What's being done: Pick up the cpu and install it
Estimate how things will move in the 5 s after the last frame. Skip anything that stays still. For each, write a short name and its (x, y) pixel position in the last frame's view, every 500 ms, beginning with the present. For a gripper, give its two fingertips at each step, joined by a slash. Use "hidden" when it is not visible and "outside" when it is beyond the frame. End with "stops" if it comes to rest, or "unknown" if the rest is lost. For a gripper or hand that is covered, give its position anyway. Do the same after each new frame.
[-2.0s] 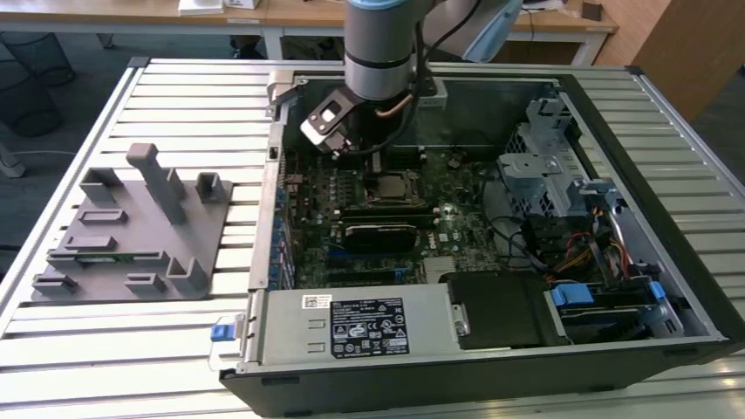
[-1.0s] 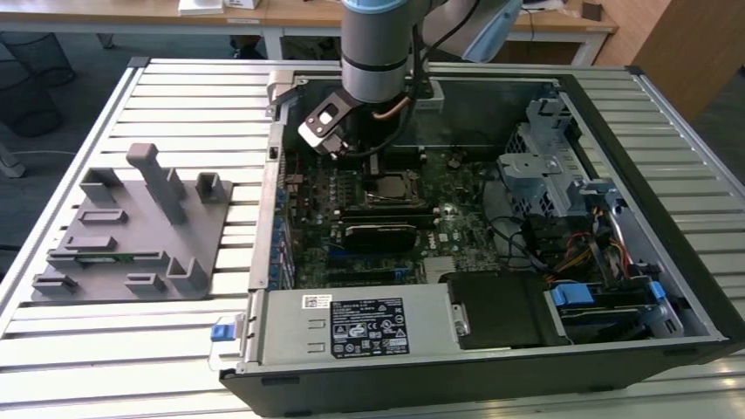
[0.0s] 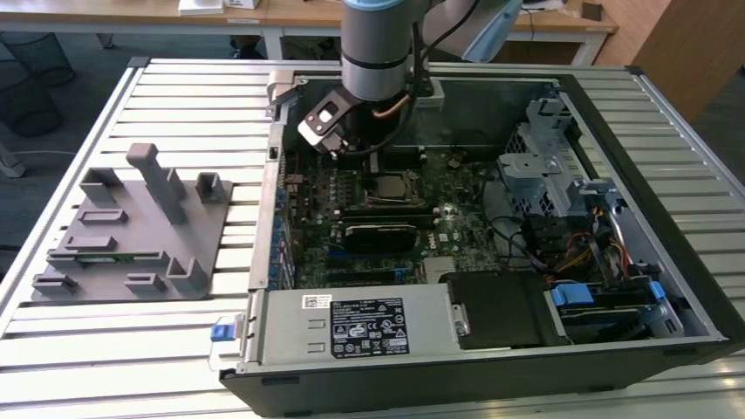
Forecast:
gripper: (368, 196)/(368, 195) (368, 194)/(368, 193) (368, 193)/(368, 193) (370, 196)/(370, 196) (379, 197)/(379, 196) (386, 196)/(386, 196) (391, 196)/(391, 196) stops

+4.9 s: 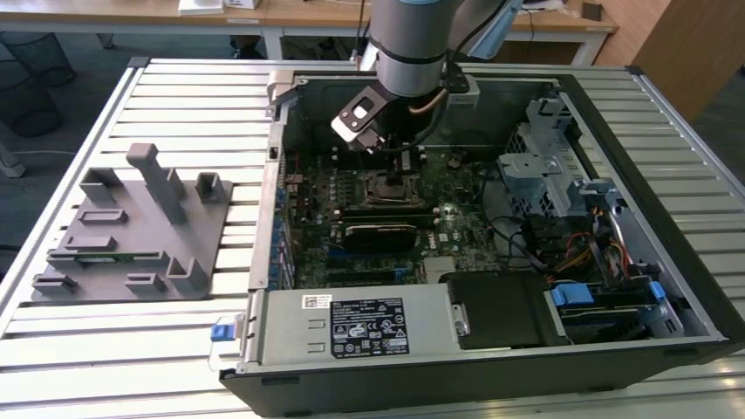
gripper: (394, 193)/(393, 193) (394, 192)/(394, 191) (394, 190)/(394, 190) (394, 188)/(394, 188) (394, 184)/(394, 184) (395, 179)/(395, 179) (396, 173)/(396, 173) (397, 166)/(397, 166) stops

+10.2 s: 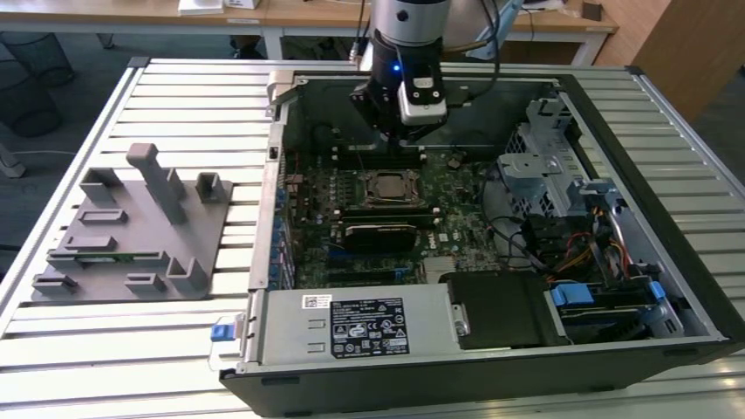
gripper: (393, 166)/(392, 166) (393, 166)/(393, 166) (393, 166)/(392, 166) (383, 166)/(382, 166) (379, 167)/(379, 166) (379, 167)/(379, 167) (379, 167)/(378, 167) (379, 167)/(378, 167) (376, 167)/(376, 167) (370, 167)/(369, 167) (369, 167)/(368, 167)

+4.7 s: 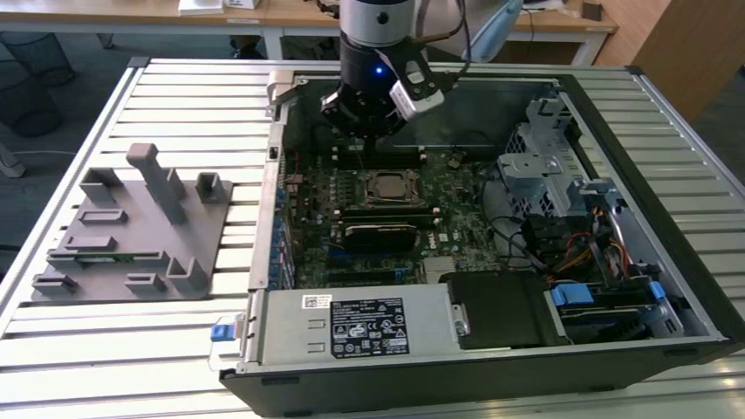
gripper: (369, 167)/(368, 167) (366, 167)/(365, 167) (356, 167)/(355, 167) (349, 165)/(348, 165) (346, 160)/(345, 160) (345, 158)/(345, 158) (346, 157)/(346, 157) (347, 157)/(346, 157) (349, 157)/(349, 157) stops

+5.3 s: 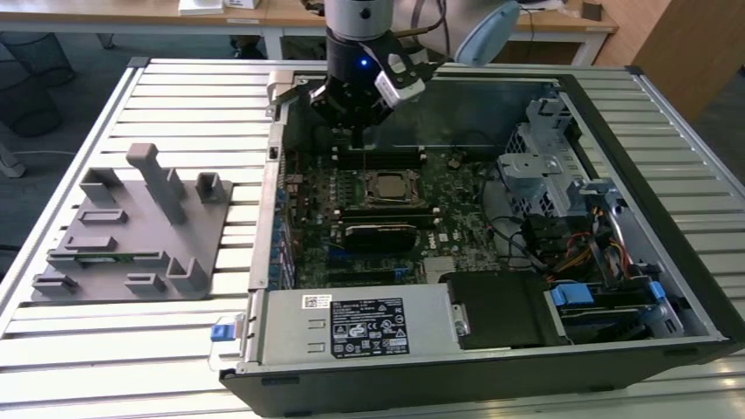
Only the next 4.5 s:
gripper: (356, 157)/(356, 157) (359, 157)/(358, 157) (361, 157)/(361, 157) (364, 157)/(364, 157) (368, 157)/(368, 157) (371, 156)/(370, 156) (372, 154)/(371, 154) (375, 155)/(374, 155) (379, 156)/(378, 156) (381, 157)/(381, 157)

